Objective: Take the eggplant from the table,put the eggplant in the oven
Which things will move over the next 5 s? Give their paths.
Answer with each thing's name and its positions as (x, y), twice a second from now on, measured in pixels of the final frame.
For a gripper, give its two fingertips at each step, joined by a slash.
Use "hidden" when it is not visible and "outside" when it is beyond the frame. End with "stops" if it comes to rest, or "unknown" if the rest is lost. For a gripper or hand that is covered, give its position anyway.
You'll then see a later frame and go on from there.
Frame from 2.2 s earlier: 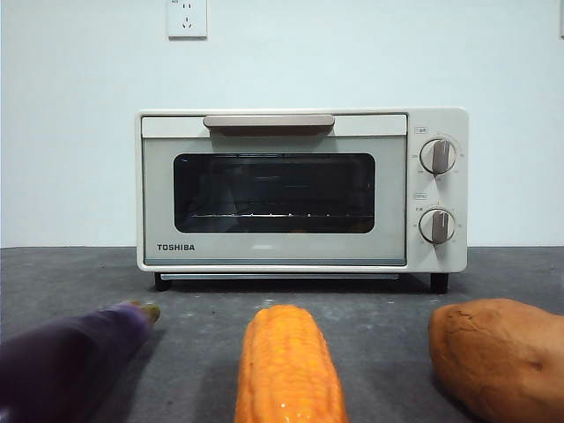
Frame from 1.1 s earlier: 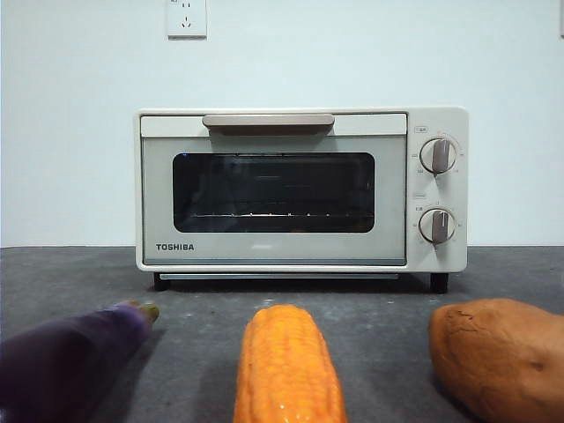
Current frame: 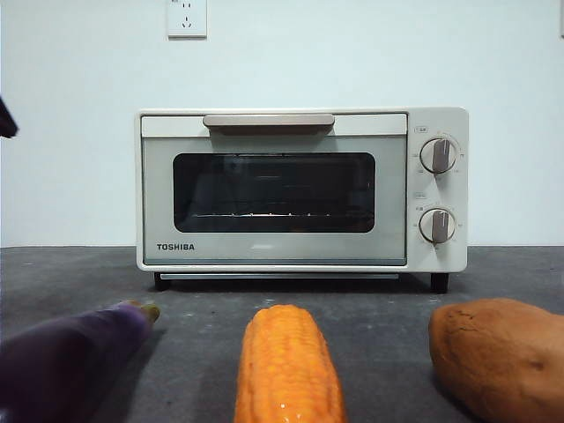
purple eggplant: (66, 365) (66, 365) (66, 365) (66, 365) (67, 364) (106, 357) (259, 109) (345, 4) hidden hidden hidden
oven door with glass window: (274, 189) (274, 189) (274, 189) (274, 189) (274, 189) (274, 189) (274, 189) (274, 189) (274, 189) (274, 190) (273, 201)
left gripper: (17, 130)/(11, 137) (28, 136)/(22, 144) (29, 135)/(23, 143) (30, 134)/(24, 142) (30, 134)/(24, 142) (30, 132)/(24, 140) (54, 76)/(48, 83) (116, 63)/(112, 70) (207, 73)/(203, 80) (245, 96)/(240, 101) (265, 118)/(258, 123)
right gripper: outside outside (361, 62)/(427, 129) (164, 170)/(258, 224) (21, 352)/(145, 368) (28, 346)/(118, 330) (93, 211)/(157, 176) outside outside outside outside

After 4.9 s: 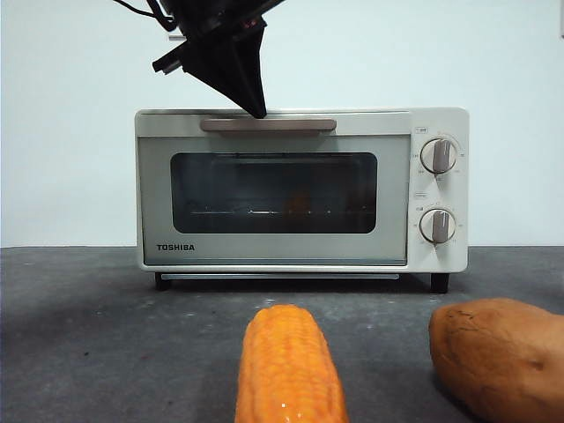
purple eggplant: hidden hidden hidden (331, 113) (308, 190) (313, 199) stops
oven door with glass window: (274, 190) (268, 278) (267, 284) (267, 284) (267, 284) (267, 284) (267, 284) (267, 284) (267, 284) (267, 284) (268, 266)
left gripper: (265, 113)/(259, 118) (262, 153)/(253, 156) (214, 143)/(206, 148) (77, 175)/(71, 181) (55, 203)/(48, 210) (58, 202)/(51, 209) (58, 202)/(51, 209) (58, 218)/(51, 225) (58, 251)/(51, 258) (77, 316)/(69, 323) (103, 295)/(96, 303)
right gripper: outside outside outside (291, 126)/(300, 100) (290, 207)/(294, 178) (287, 214)/(292, 186) (285, 215)/(291, 184) (285, 215)/(291, 183) outside outside outside

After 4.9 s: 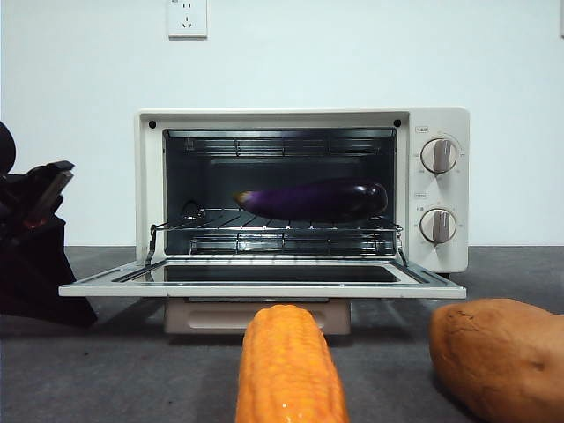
purple eggplant: (317, 201) (315, 198) (308, 194) stops
oven door with glass window: (266, 282) (274, 206) (278, 189) stops
left gripper: (97, 319)/(89, 327) (127, 200)/(123, 207) (125, 88)/(119, 95) (99, 57)/(93, 64) (65, 110)/(59, 119) (54, 131)/(48, 141) outside outside outside outside outside
right gripper: outside outside outside outside (547, 86)/(540, 77) (555, 123)/(549, 113) (555, 121)/(548, 112) (555, 119)/(548, 109) (557, 117)/(550, 107) (557, 116)/(550, 107) outside

